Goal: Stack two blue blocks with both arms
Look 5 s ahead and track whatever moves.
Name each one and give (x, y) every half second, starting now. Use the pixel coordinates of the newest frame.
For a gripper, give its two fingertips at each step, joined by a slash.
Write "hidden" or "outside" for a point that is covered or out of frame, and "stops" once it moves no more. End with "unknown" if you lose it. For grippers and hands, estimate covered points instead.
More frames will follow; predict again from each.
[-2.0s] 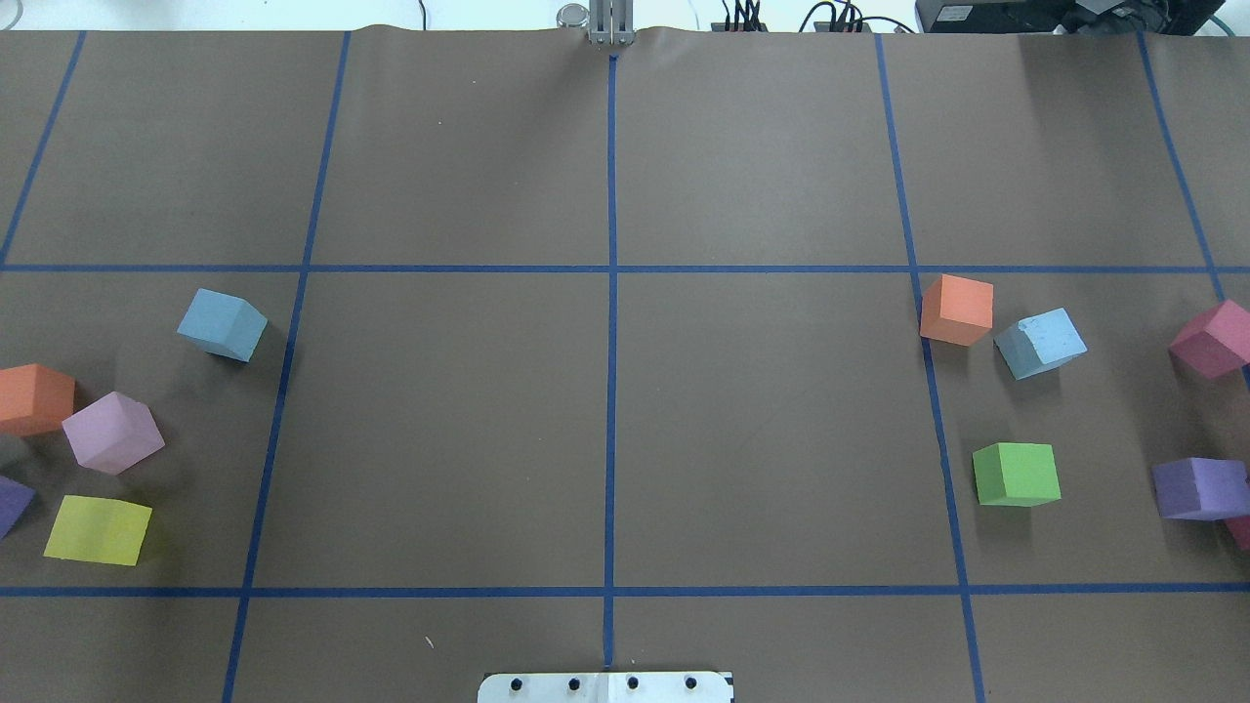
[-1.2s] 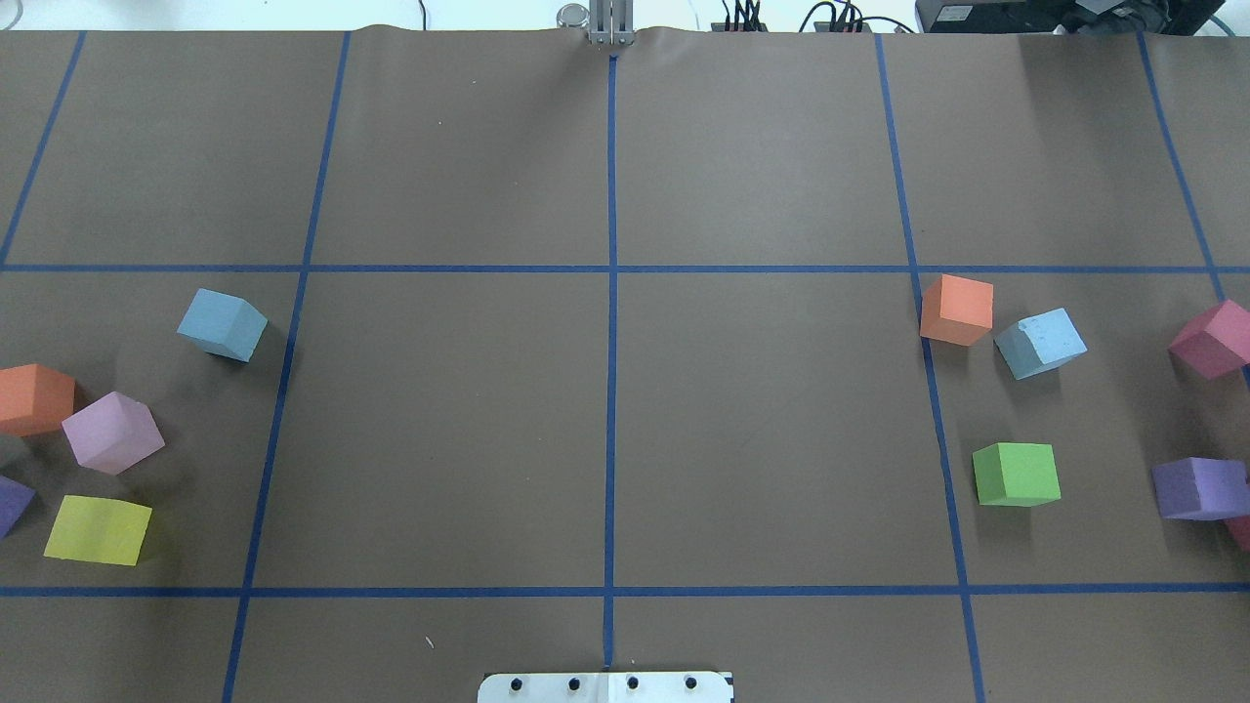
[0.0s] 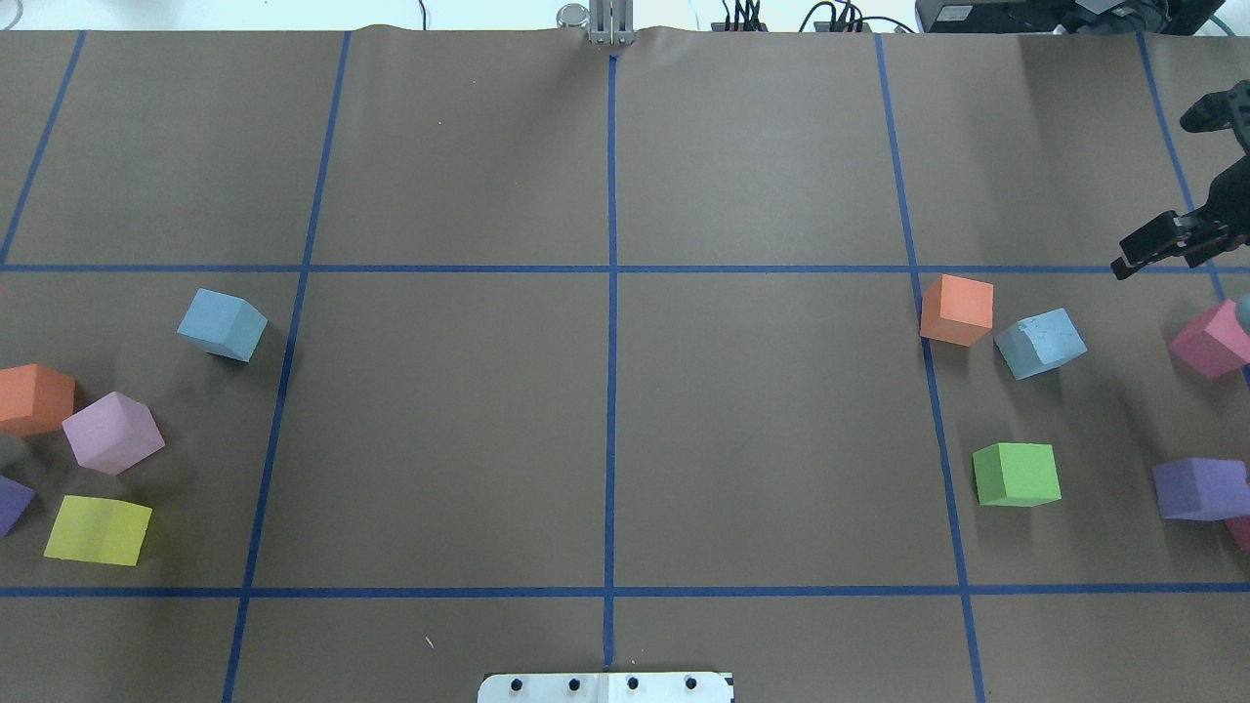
light blue block: (1041, 344) (1041, 344) (1041, 344) (1041, 344) (1041, 344) (1040, 344) (1035, 342) (1025, 320) (987, 271) (896, 265) (812, 287)
robot's left gripper: outside outside outside outside outside outside outside outside outside (55, 227)/(131, 225) (160, 254)/(233, 258)
robot's right gripper: (1116, 273)/(1183, 261) (1009, 292)/(1075, 282) (1004, 315)/(1067, 299) (1018, 339)/(1078, 318) (1012, 350)/(1071, 327) (1009, 357)/(1064, 333) (1011, 356)/(1049, 339) (1009, 331)/(1046, 317) (962, 272)/(1008, 260) (851, 268)/(900, 260) (727, 292)/(777, 290)

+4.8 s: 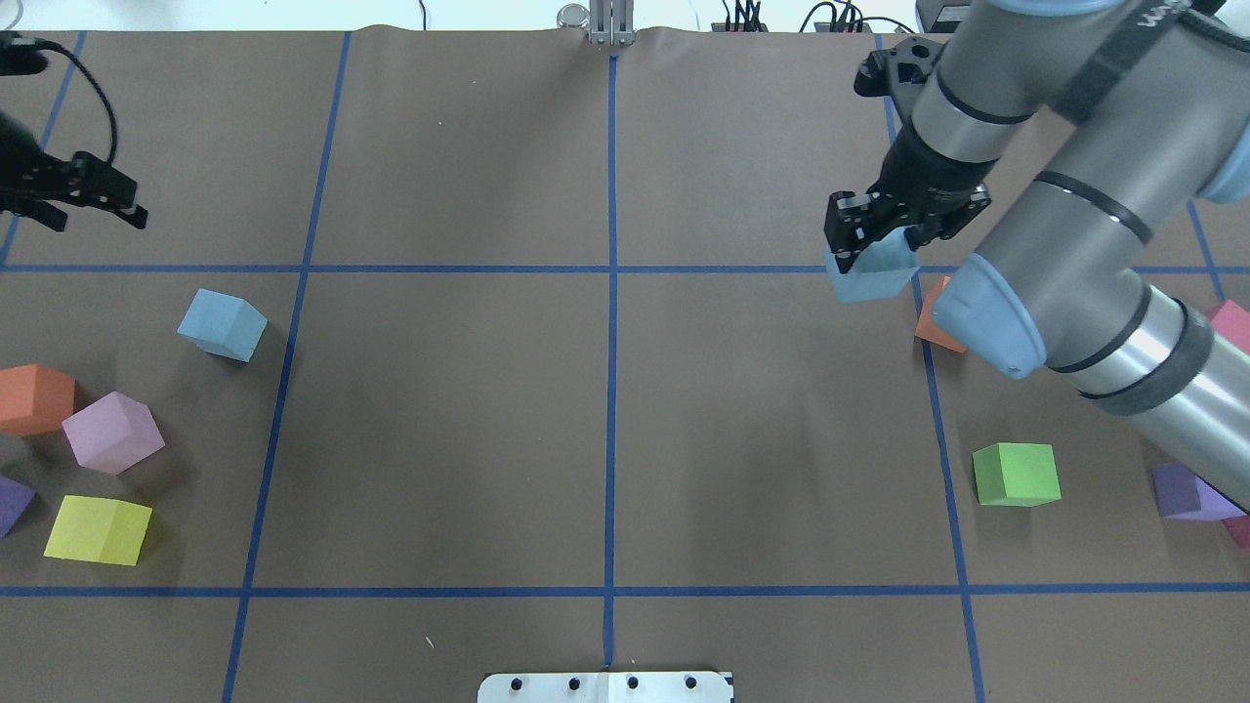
light blue block: (871, 266) (748, 311) (664, 352) (651, 374) (641, 379) (629, 375) (618, 370) stops
light blue block: (223, 324) (223, 324) (223, 324) (223, 324) (223, 324) (223, 324) (223, 324) (223, 324) (228, 322) (277, 300) (351, 291)
robot's left gripper: (132, 239)/(206, 240) (167, 262)/(239, 268) (178, 287)/(246, 298) (187, 310)/(253, 322) (193, 316)/(257, 329) (194, 320)/(256, 333) (194, 320)/(257, 333) (197, 321)/(257, 333) (215, 322)/(260, 331) (265, 302)/(305, 308) (370, 287)/(417, 286)
robot's right gripper: (788, 276)/(838, 272) (675, 310)/(723, 311) (638, 357)/(685, 358) (625, 380)/(670, 381) (624, 382)/(668, 383) (604, 375)/(649, 377) (596, 370)/(640, 372) (583, 359)/(647, 363) (595, 301)/(671, 312) (724, 248)/(803, 257) (925, 180)/(1001, 179)

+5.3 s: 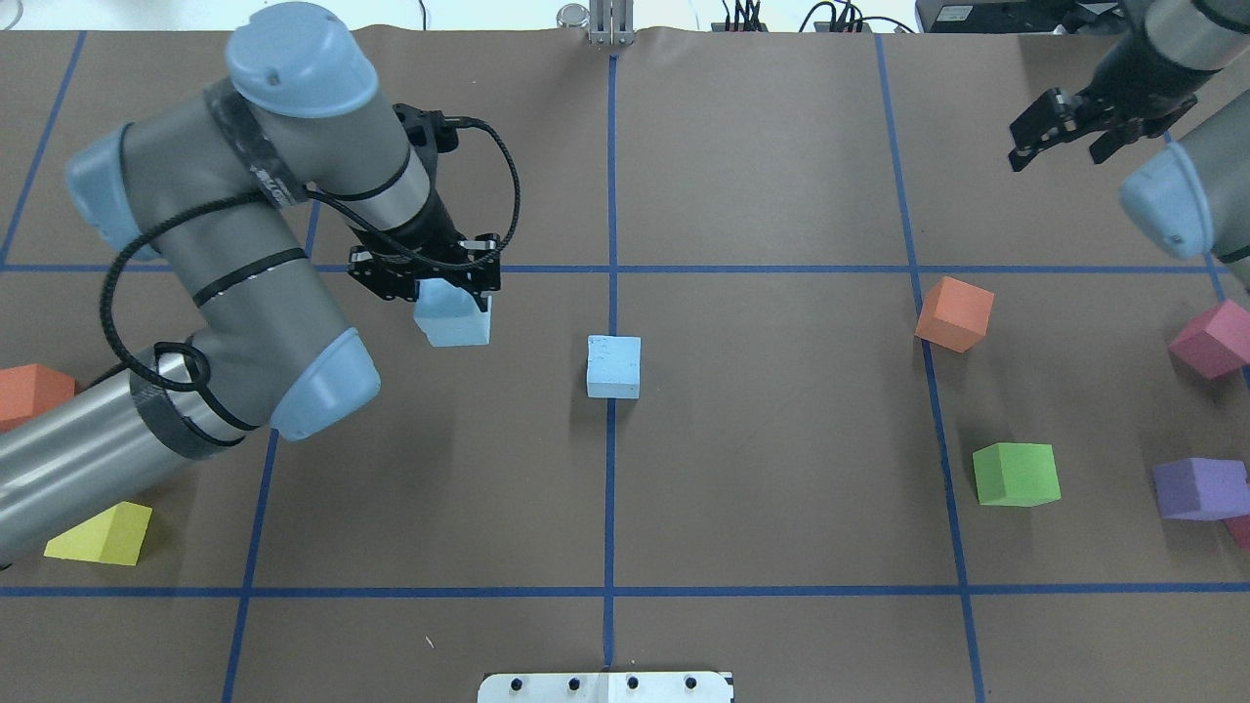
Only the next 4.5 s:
light blue block: (453, 312) (552, 332) (588, 337) (606, 343) (613, 351) stops
robot's left gripper: (448, 314)/(496, 310) (535, 328)/(582, 323) (570, 330)/(616, 325) (585, 341)/(630, 337) (588, 350)/(635, 347) (572, 333)/(645, 329) (389, 197)/(473, 199) (34, 135)/(119, 152) outside outside
robot's right gripper: (1038, 161)/(1112, 151) (1129, 154)/(1201, 138) (1140, 161)/(1211, 145) (1139, 162)/(1210, 145) (1138, 160)/(1209, 144) (1138, 160)/(1209, 144) (1141, 164)/(1212, 149) (1147, 178)/(1218, 164) (1157, 193)/(1228, 180) (1184, 225)/outside

